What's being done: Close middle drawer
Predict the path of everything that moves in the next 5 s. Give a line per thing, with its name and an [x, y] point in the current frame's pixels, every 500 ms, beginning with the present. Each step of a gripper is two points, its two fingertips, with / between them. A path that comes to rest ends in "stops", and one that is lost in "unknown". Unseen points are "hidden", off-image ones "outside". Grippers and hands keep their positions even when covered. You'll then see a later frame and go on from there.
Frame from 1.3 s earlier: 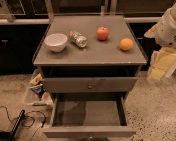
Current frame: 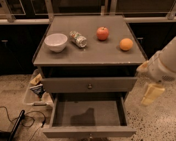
robot gripper with yellow fingers: [137, 70]/[143, 105] [134, 96]/[137, 110] [132, 106]/[134, 112] [130, 111]/[131, 115] [123, 120]/[124, 124] [118, 127]/[119, 130] [117, 129]/[117, 132] [111, 135]/[112, 137] [108, 136]/[108, 139] stops

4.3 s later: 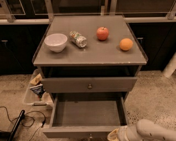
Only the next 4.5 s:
gray middle drawer with metal knob: [90, 116] [90, 116] [90, 115] [90, 112] [89, 108] [90, 103] [89, 98] [89, 94] stops
robot gripper with yellow fingers: [108, 136]/[108, 139] [108, 136]/[108, 139] [109, 134]/[109, 140] [109, 129]/[108, 139] [106, 123]/[104, 135] [103, 115]/[103, 117] [103, 111]/[104, 113] [104, 110]/[104, 112] [104, 107]/[103, 114] [105, 104]/[103, 117]

